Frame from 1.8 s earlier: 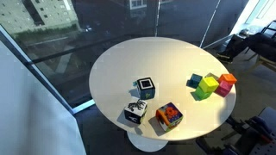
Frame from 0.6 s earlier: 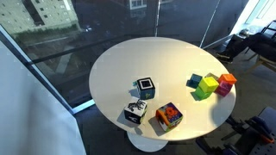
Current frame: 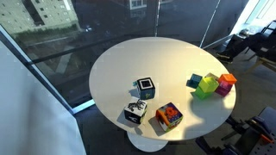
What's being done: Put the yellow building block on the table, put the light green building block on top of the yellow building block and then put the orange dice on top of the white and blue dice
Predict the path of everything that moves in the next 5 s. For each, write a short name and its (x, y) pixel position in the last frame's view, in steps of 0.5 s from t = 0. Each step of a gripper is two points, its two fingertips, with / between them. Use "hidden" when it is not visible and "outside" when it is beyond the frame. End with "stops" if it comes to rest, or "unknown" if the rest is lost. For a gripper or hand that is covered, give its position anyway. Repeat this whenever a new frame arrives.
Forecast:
yellow building block: (209, 84) (209, 84) (209, 84) (209, 84) (209, 84) (209, 84) (209, 84) (209, 85) (207, 85) (205, 85) (203, 86)
gripper: (272, 49)/(260, 57) (251, 56)/(236, 61) (239, 64)/(223, 69) (232, 69)/(215, 74) (225, 74)/(209, 78) (219, 78)/(203, 82) (217, 79)/(201, 84) (215, 82)/(203, 86) (212, 83)/(204, 86) (209, 82)/(200, 85) (208, 83)/(199, 86)

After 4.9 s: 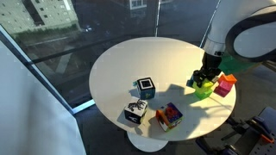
yellow building block: (203, 86) (203, 86) (202, 86) (195, 85) (187, 88) (185, 93) (184, 95) stops
gripper: (208, 83)/(199, 86) (208, 83)/(199, 86) (207, 84)/(199, 87) (200, 82)/(192, 86) (191, 84)/(183, 87) (189, 91)/(181, 94) (192, 92)/(180, 97) (192, 89)/(178, 96) (195, 85)/(181, 91) (205, 82)/(190, 88) (212, 82)/(198, 88)

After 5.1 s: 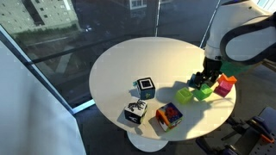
light green building block: (203, 92) (203, 92) (203, 92) (204, 92) (204, 92) (205, 91) (205, 88) (202, 86) (199, 85) (195, 87) (191, 88)
gripper: (212, 82)/(199, 88) (212, 83)/(200, 90) (211, 83)/(199, 90) (210, 86)/(198, 93) (207, 90)/(200, 94) (207, 90)/(201, 94) (207, 86)/(201, 91) (204, 83)/(198, 87) (201, 83)/(194, 88) (198, 85)/(191, 89) (194, 86)/(187, 90)

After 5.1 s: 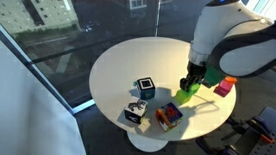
gripper: (193, 86)/(186, 91) (191, 88)/(184, 92) (193, 86)/(182, 93) (194, 84)/(181, 93) (191, 82)/(177, 90) (188, 81)/(175, 90) (185, 87)/(172, 97) (189, 93)/(176, 103) (188, 98)/(174, 109) (184, 100)/(170, 111) (181, 102)/(166, 113)

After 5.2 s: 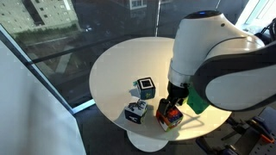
orange multicoloured soft dice: (169, 117) (170, 117) (172, 118) (173, 118) (173, 117) (173, 113) (171, 103) (166, 93) (165, 84) (162, 79) (158, 78)
gripper: (180, 104)/(165, 114) (179, 106)/(165, 117) (180, 106)/(166, 118) (179, 108)/(168, 117) (177, 109)/(170, 115) (176, 106)/(171, 110) (175, 96)/(170, 100) (169, 86)/(164, 89) (169, 76)/(163, 79) (167, 72)/(161, 75) (162, 71)/(156, 73)

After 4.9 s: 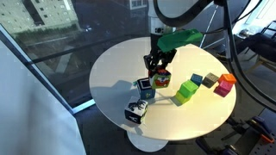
orange multicoloured soft dice: (160, 78) (156, 78) (151, 78) (148, 78) stops
gripper: (164, 71)/(158, 74) (158, 70)/(153, 72) (155, 71)/(149, 73) (152, 72)/(146, 74) (154, 70)/(141, 74) (156, 68)/(139, 73) (155, 65)/(138, 70) (158, 63)/(141, 68) (172, 61)/(154, 68) (188, 60)/(170, 68) (207, 57)/(188, 66)

